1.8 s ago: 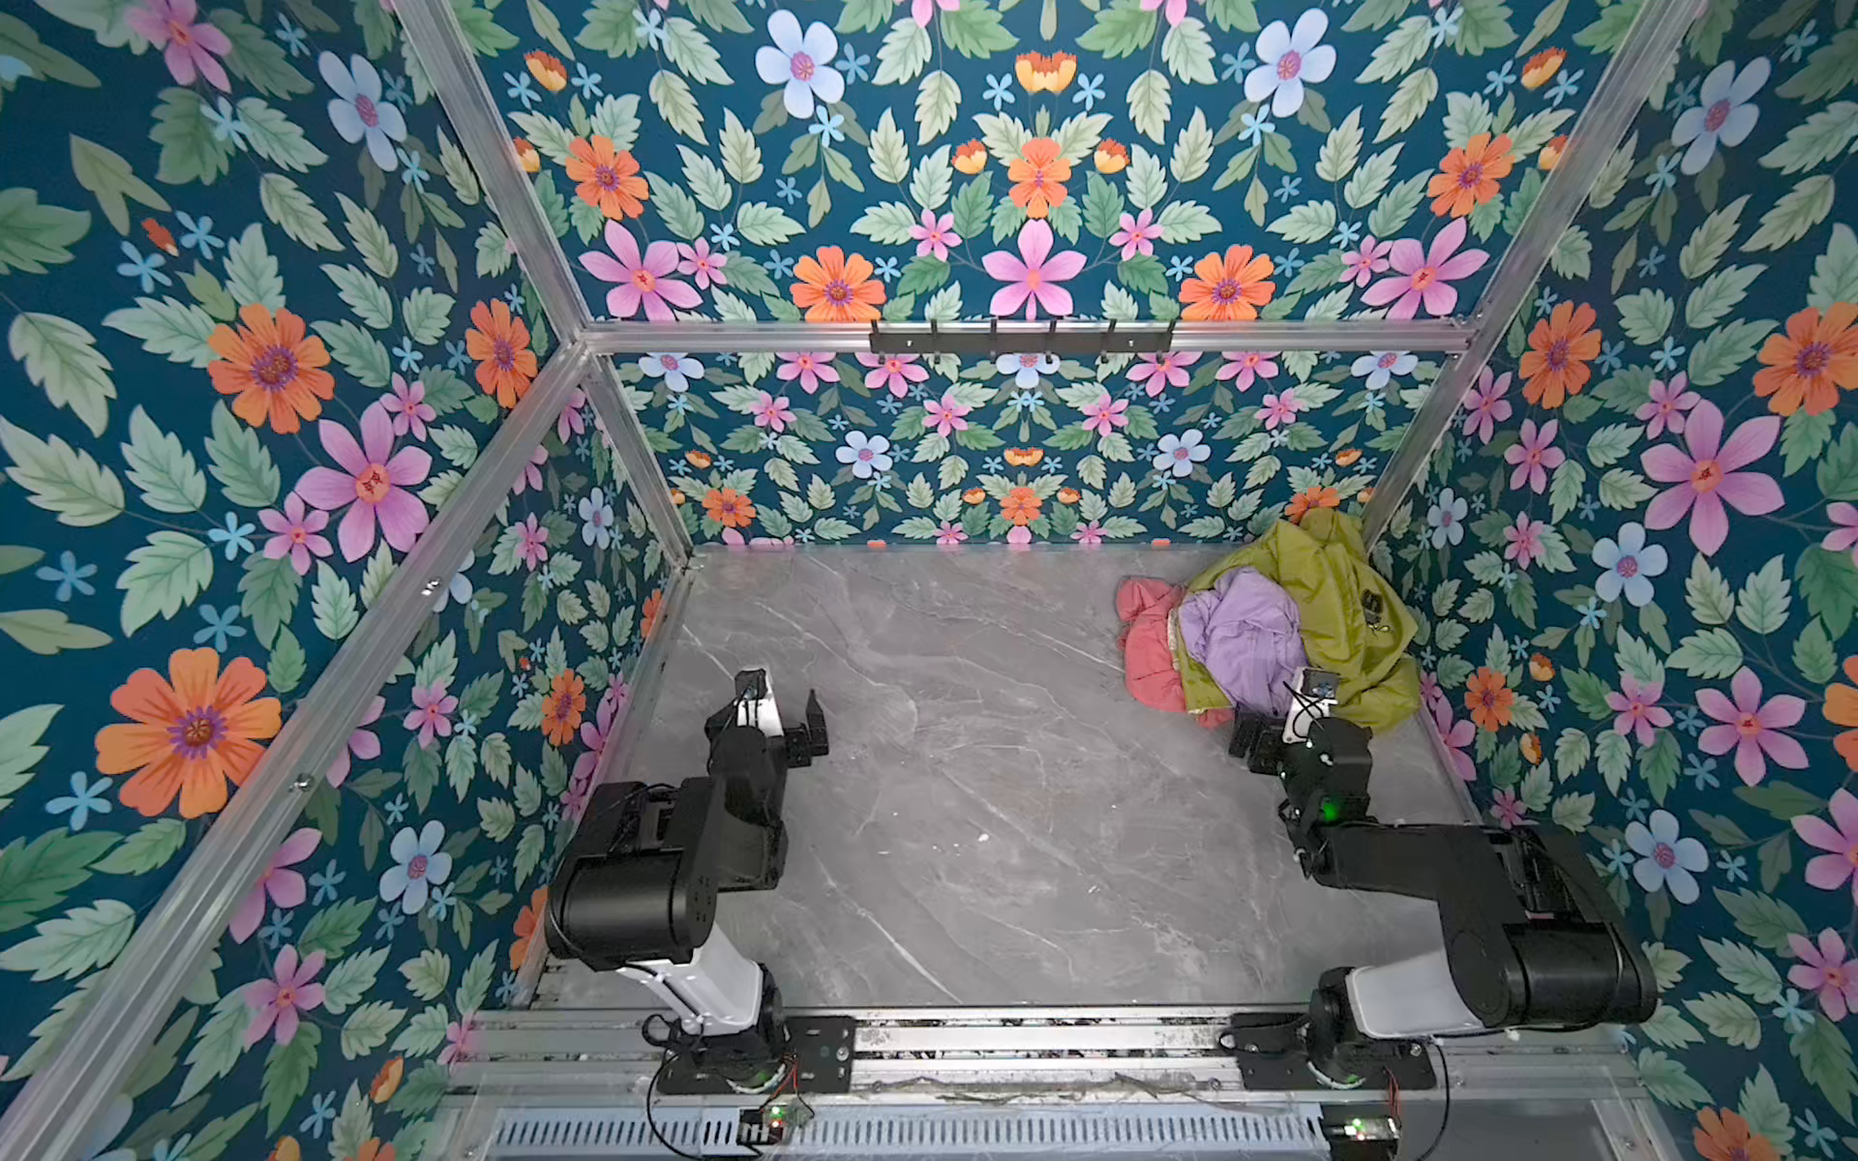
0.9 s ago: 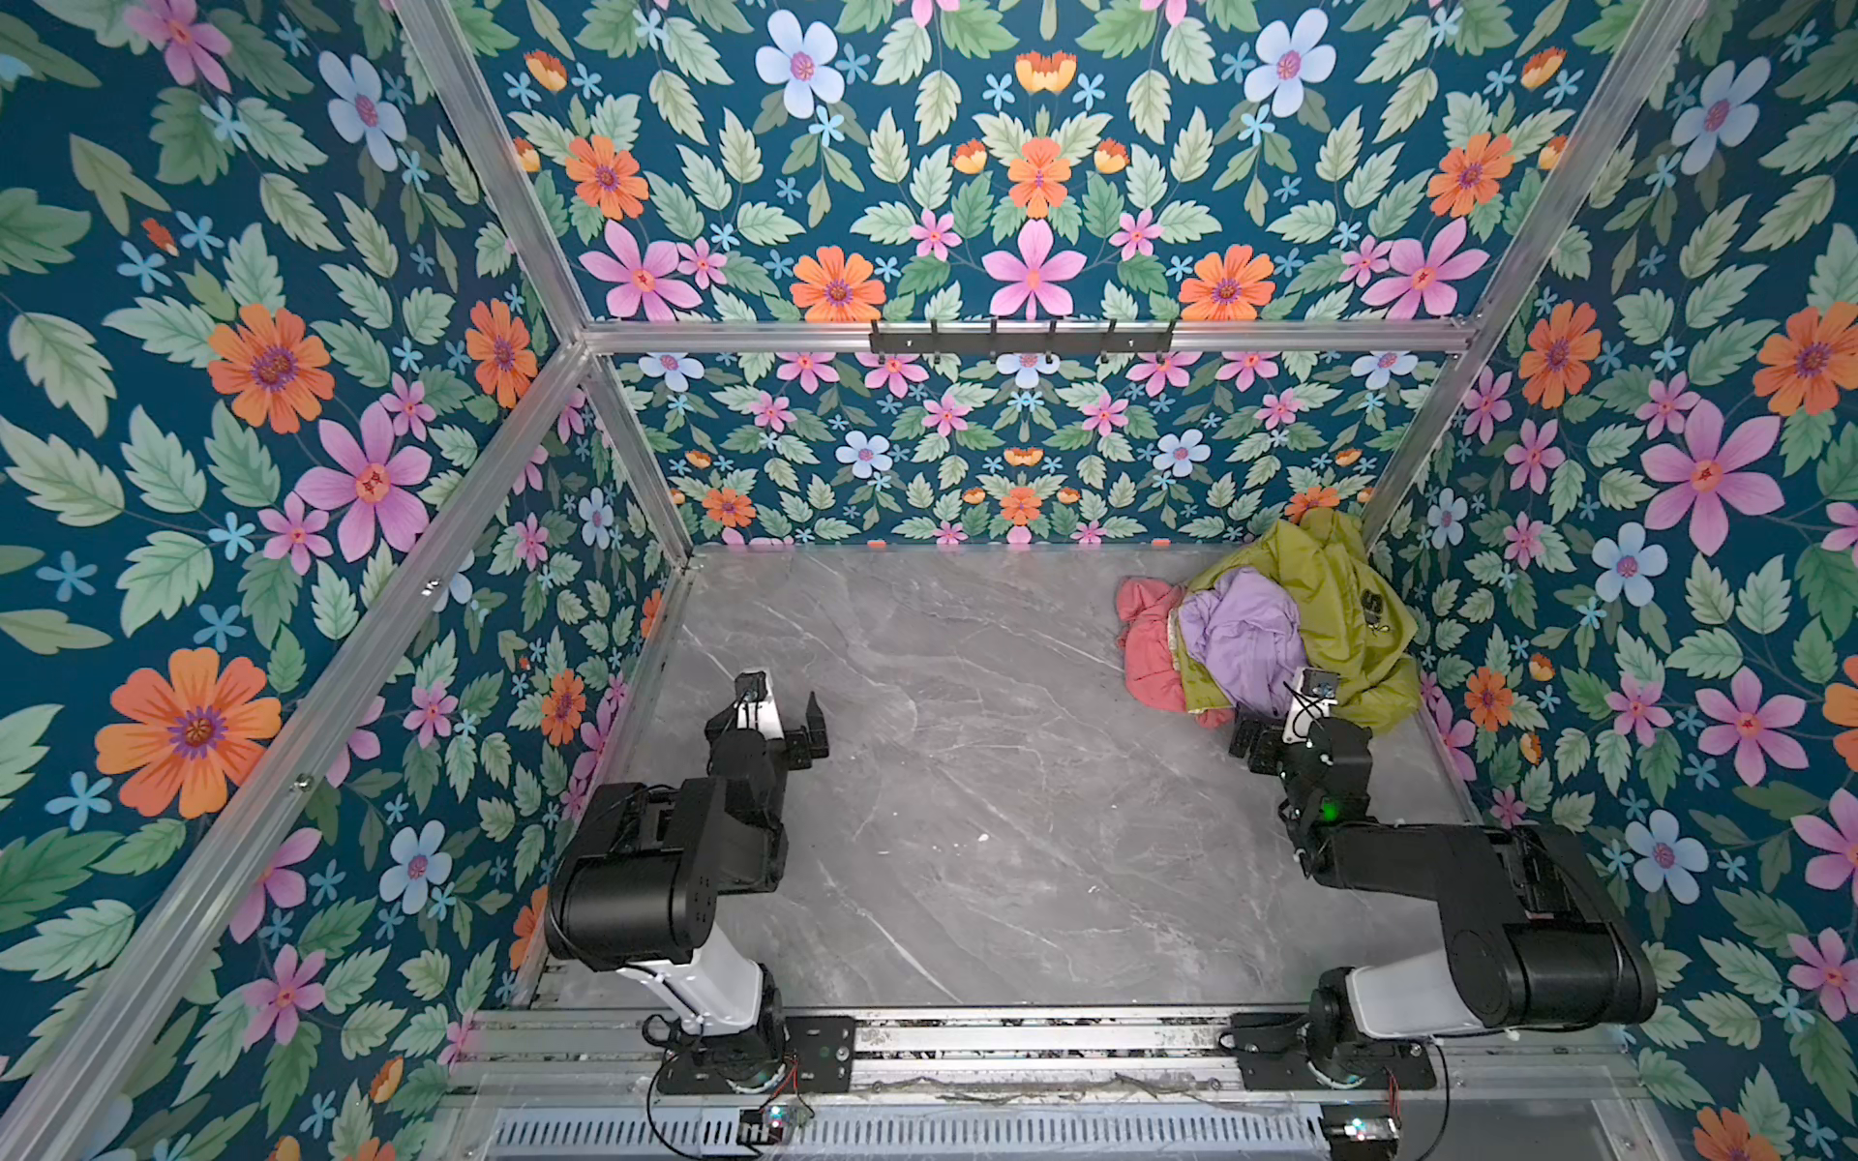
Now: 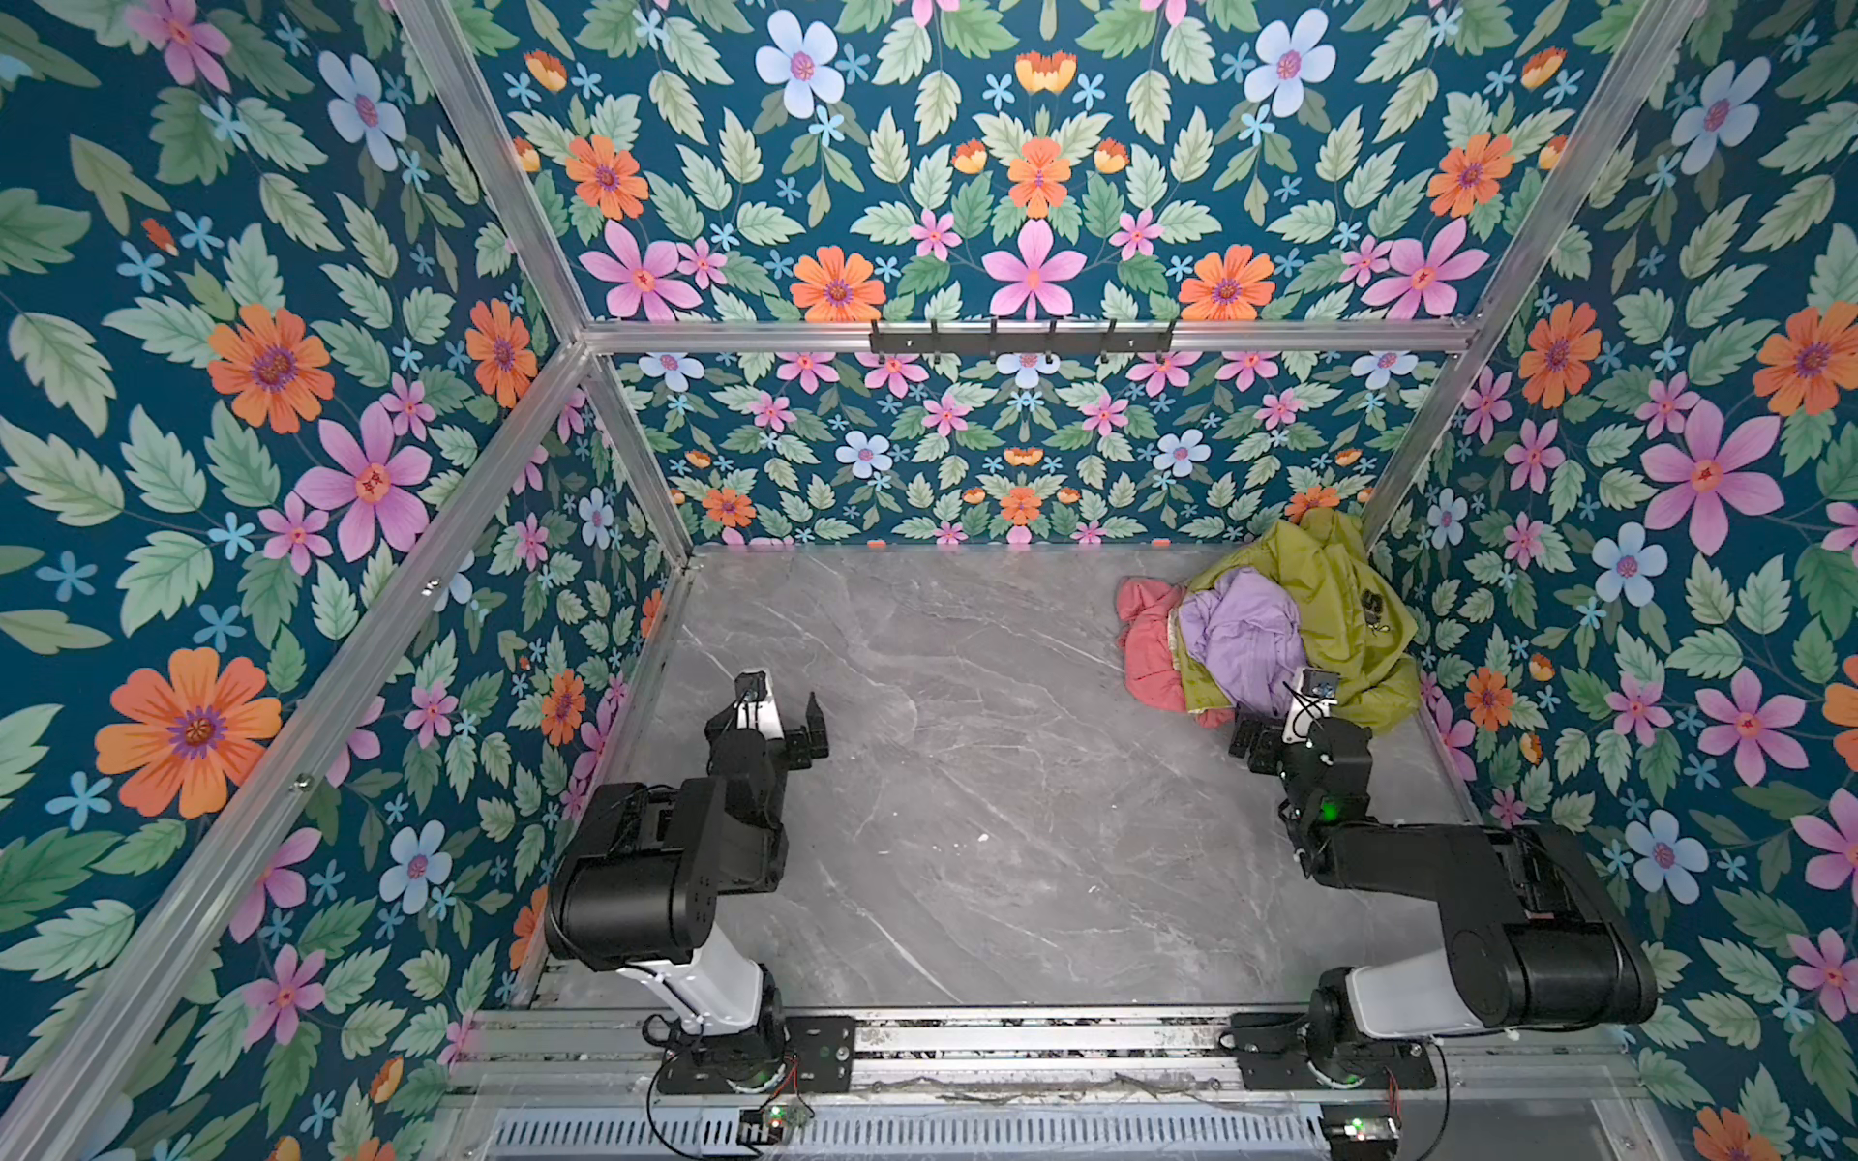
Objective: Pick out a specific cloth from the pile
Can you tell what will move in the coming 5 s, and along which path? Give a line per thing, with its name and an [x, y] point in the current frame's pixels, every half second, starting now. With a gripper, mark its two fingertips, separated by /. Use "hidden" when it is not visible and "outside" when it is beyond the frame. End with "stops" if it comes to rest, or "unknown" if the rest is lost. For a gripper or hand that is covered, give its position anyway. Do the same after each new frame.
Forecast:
robot's left gripper: [737, 704]/[807, 698] [724, 694]/[798, 683] [751, 645]/[824, 634] [858, 644]/[916, 636] [964, 651]/[1009, 645] [1049, 648]/[1084, 645] [1090, 649]/[1118, 646] [1116, 649]/[1141, 646] [1125, 644]/[1143, 640] stops
robot's right gripper: [1240, 706]/[1310, 715] [1239, 699]/[1310, 706] [1266, 679]/[1338, 701] [1242, 692]/[1299, 722] [1207, 693]/[1260, 717] [1195, 692]/[1249, 722] stops

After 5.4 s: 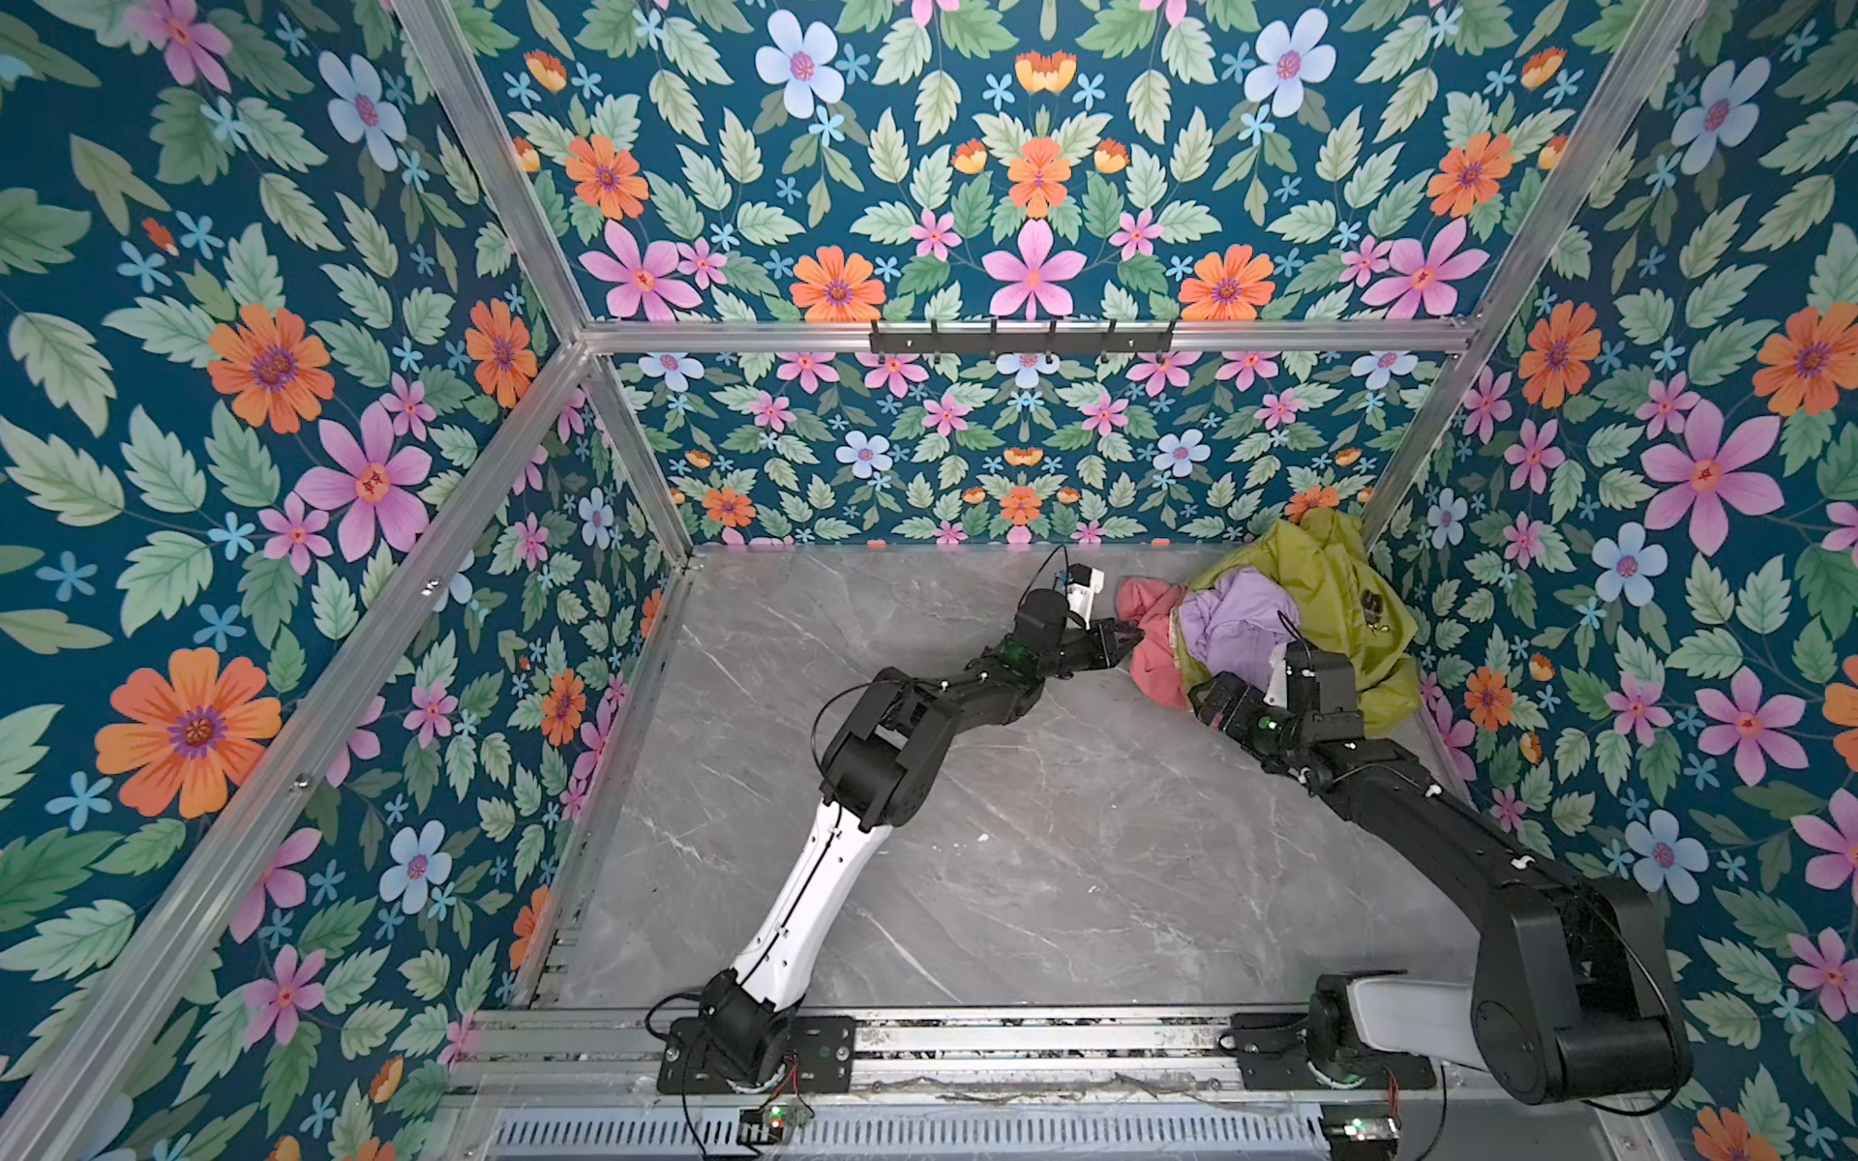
lavender cloth: [1242, 636] [1242, 633] [1238, 633] [1237, 633] [1235, 637] [1223, 647] [1214, 653] stops
robot's left gripper: [1141, 632]/[1142, 632] [1162, 606]/[1163, 606] [1169, 585]/[1170, 585] [1178, 565]/[1178, 565] [1186, 545]/[1187, 545] [1189, 506]/[1190, 506] [1163, 492]/[1164, 492] stops
robot's right gripper: [1192, 693]/[1242, 728] [1196, 688]/[1247, 723] [1203, 685]/[1255, 720] [1205, 684]/[1258, 719] [1208, 682]/[1262, 717] [1211, 680]/[1265, 715] [1205, 681]/[1258, 710] [1156, 685]/[1217, 668] [1121, 684]/[1176, 658] [1125, 675]/[1152, 663] [1142, 652]/[1144, 652]

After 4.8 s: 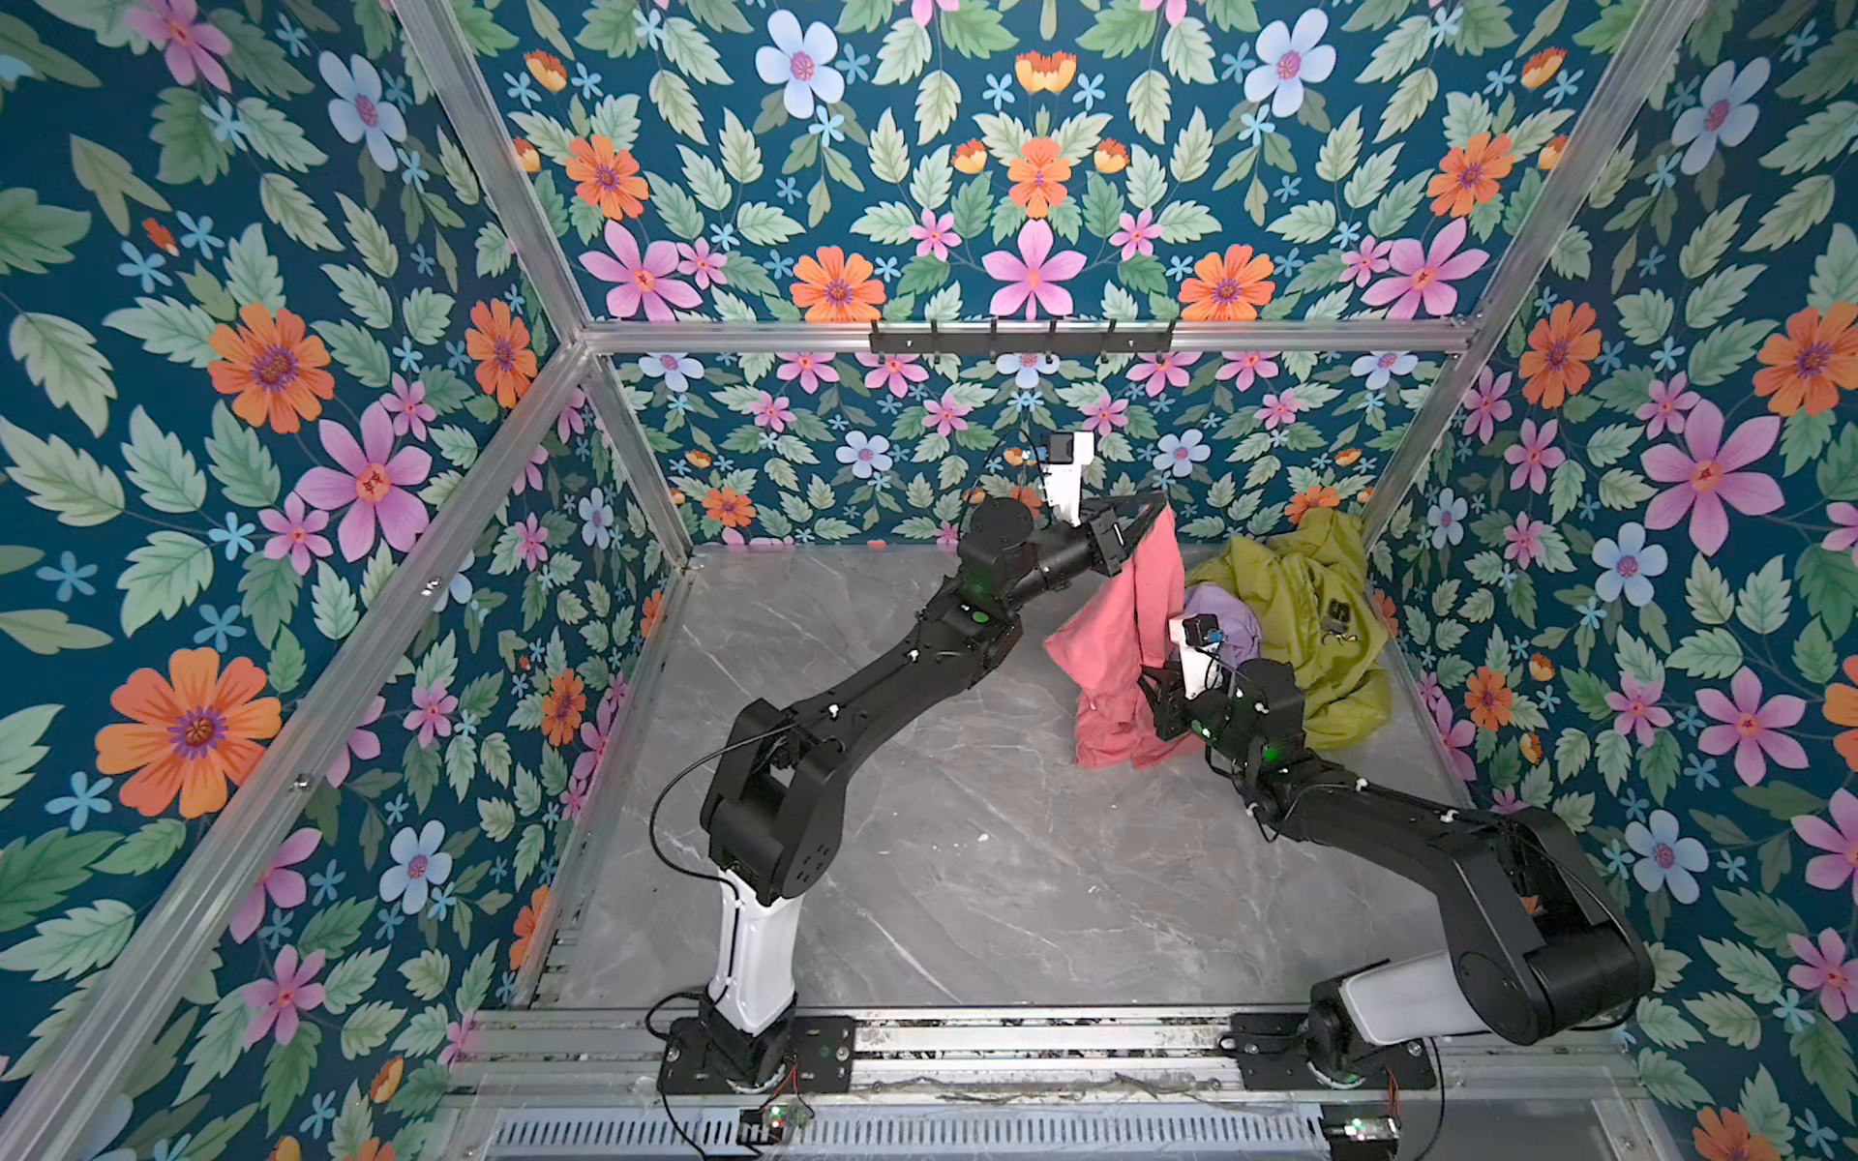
pink cloth: [1124, 644] [1135, 639] [1138, 641] [1126, 639] [1123, 608] [1103, 579] [1059, 593] [1027, 635] [978, 717] [972, 755] [976, 769]
robot's left gripper: [1159, 495]/[1160, 495] [1147, 499]/[1148, 499] [1138, 501]/[1138, 501] [1135, 501]/[1135, 501] [1142, 453]/[1142, 453] [1138, 422]/[1138, 422] [1110, 418]/[1111, 418] [1040, 451]/[1041, 452] [972, 559]/[973, 560] [955, 629]/[956, 629] [935, 704]/[936, 704]
robot's right gripper: [1134, 668]/[1144, 664] [1152, 637]/[1154, 636] [1168, 616]/[1170, 615] [1167, 624]/[1169, 623] [1170, 588]/[1171, 587] [1153, 569]/[1154, 568] [1089, 577]/[1091, 575] [1017, 610]/[1018, 608] [980, 681]/[982, 679] [976, 725]/[978, 724] [982, 753]/[983, 752]

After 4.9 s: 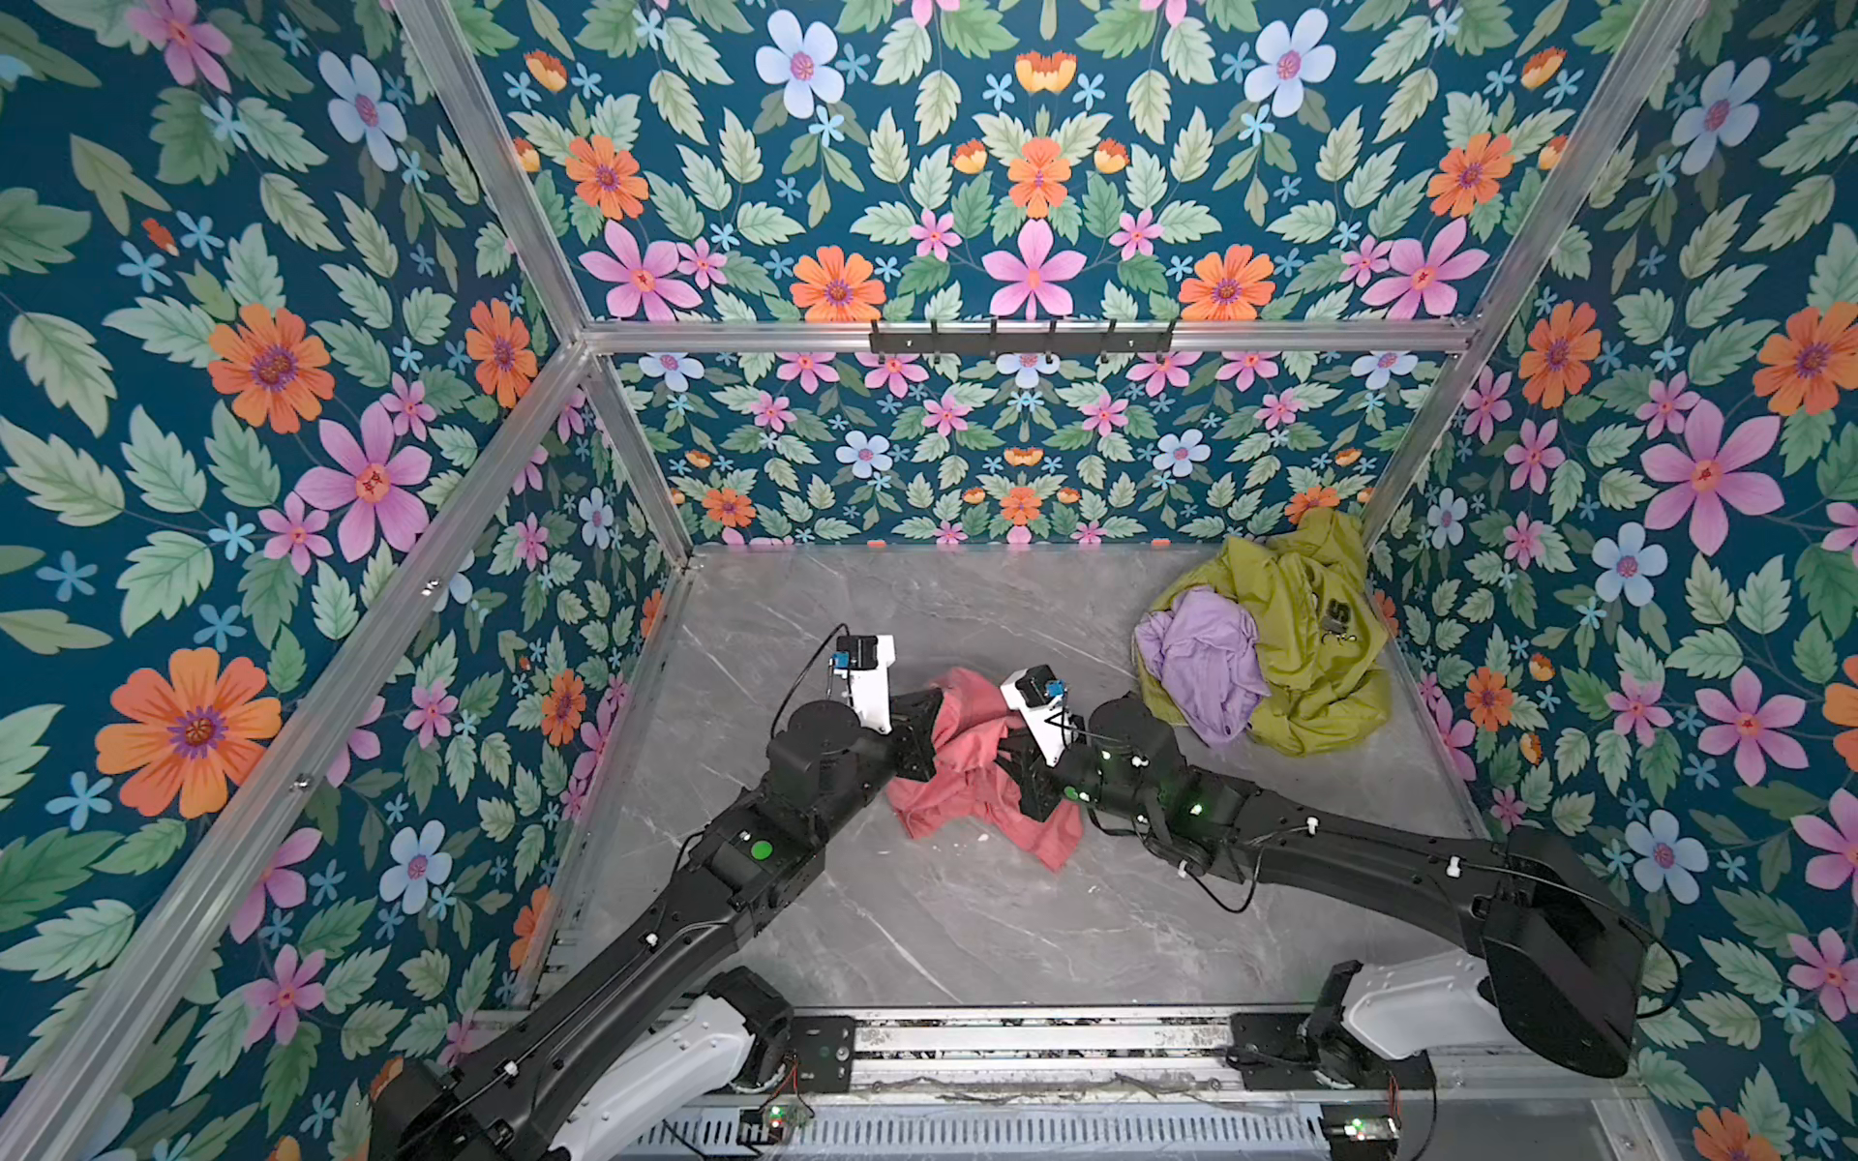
robot's left gripper: [940, 695]/[941, 695] [912, 683]/[913, 683] [886, 662]/[888, 662] [899, 657]/[900, 657] [903, 668]/[904, 668] [917, 684]/[918, 685] [977, 769]/[978, 769] [999, 872]/[1014, 881] [983, 835]/[1031, 863] [947, 802]/[999, 824] [936, 794]/[990, 814]
robot's right gripper: [982, 745]/[984, 744] [951, 781]/[960, 771] [973, 804]/[990, 781] [958, 774]/[961, 771] [942, 760]/[946, 757] [1002, 744]/[1008, 738] [1031, 729]/[1038, 724] [1024, 729]/[1031, 724] [1008, 734]/[1015, 729] [991, 728]/[997, 724] [953, 718]/[959, 713]

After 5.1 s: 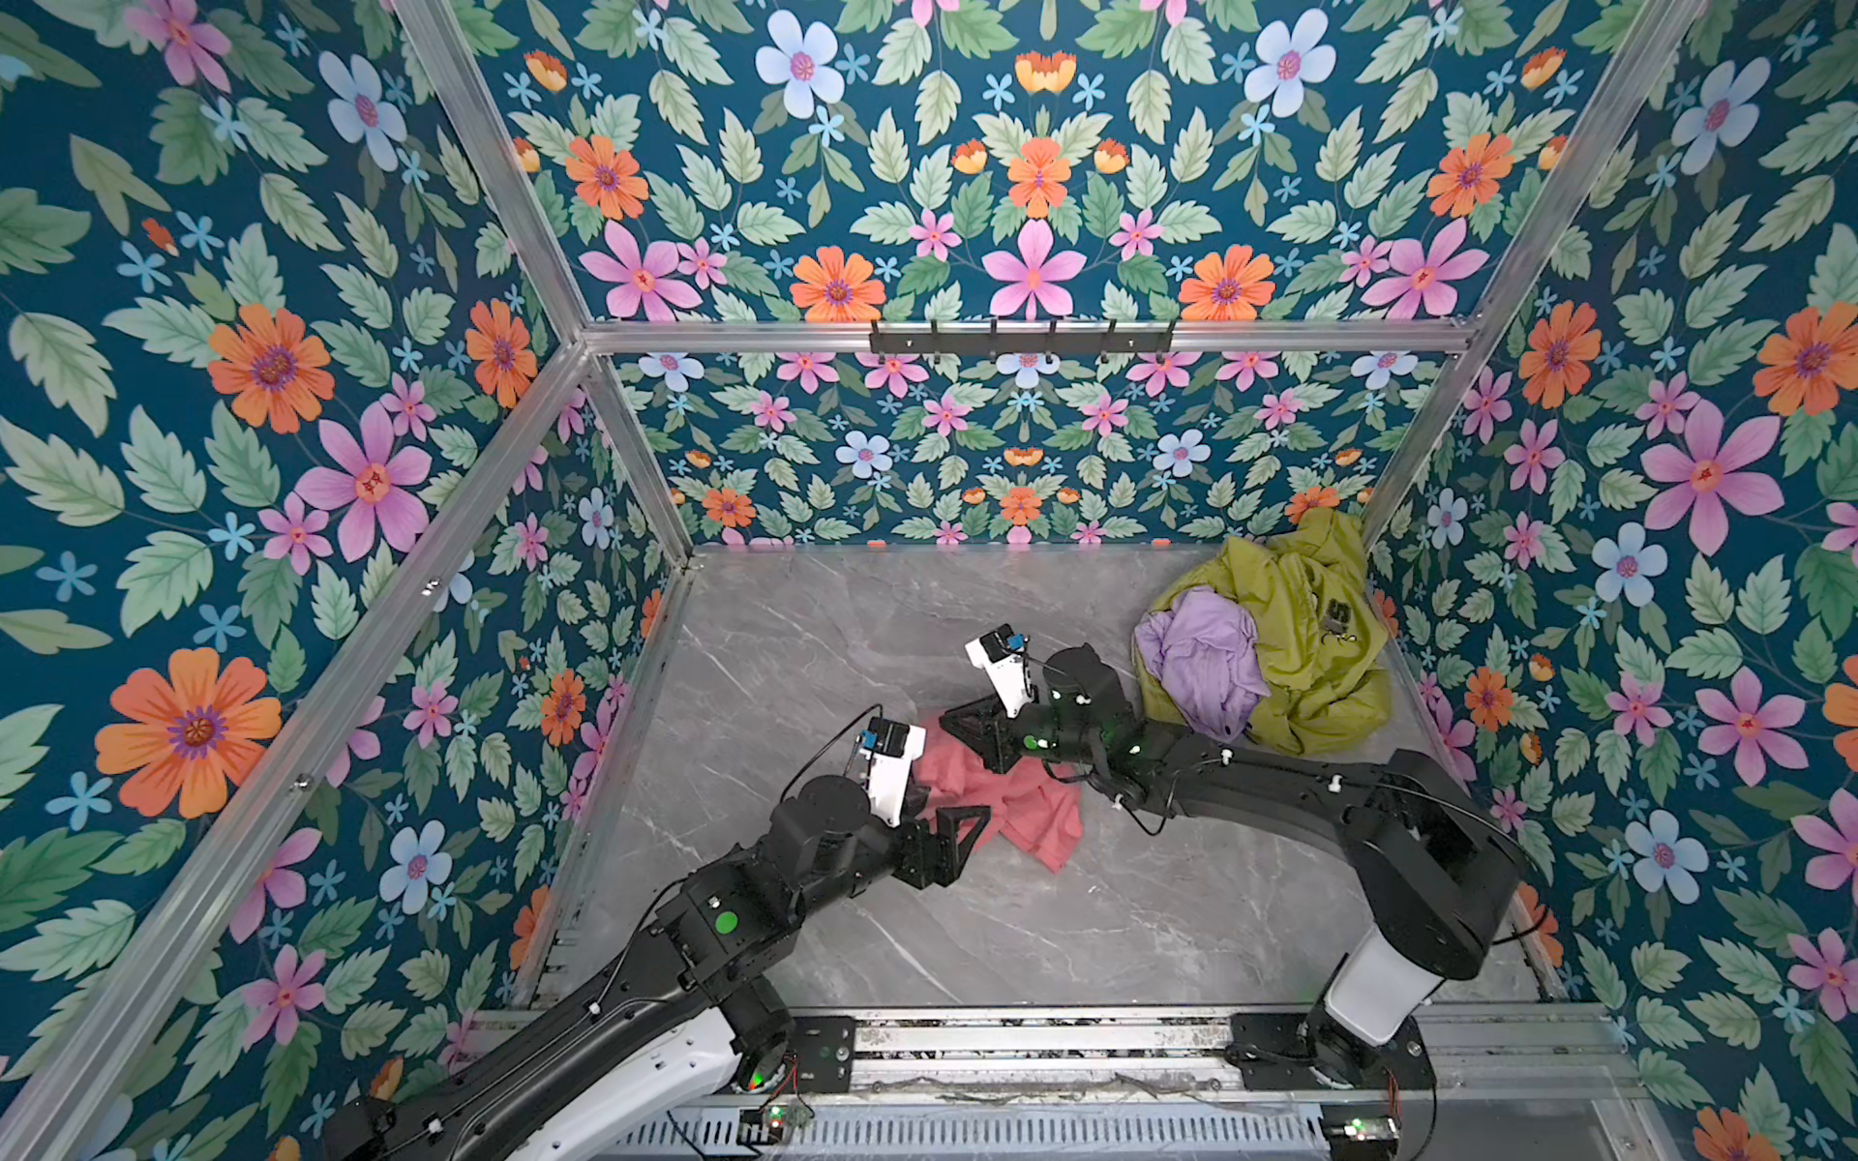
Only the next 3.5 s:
robot's left gripper: [936, 795]/[990, 816] [920, 787]/[977, 805] [900, 795]/[959, 805] [874, 802]/[931, 791] [787, 767]/[854, 749] [737, 724]/[791, 717] [721, 713]/[792, 700] [723, 706]/[795, 694]
robot's right gripper: [941, 720]/[947, 716] [961, 787]/[966, 783] [987, 814]/[994, 809] [1030, 783]/[1058, 778] [1149, 807]/[1194, 795] [1266, 765]/[1328, 772] [1248, 715]/[1308, 721] [1247, 707]/[1305, 713]

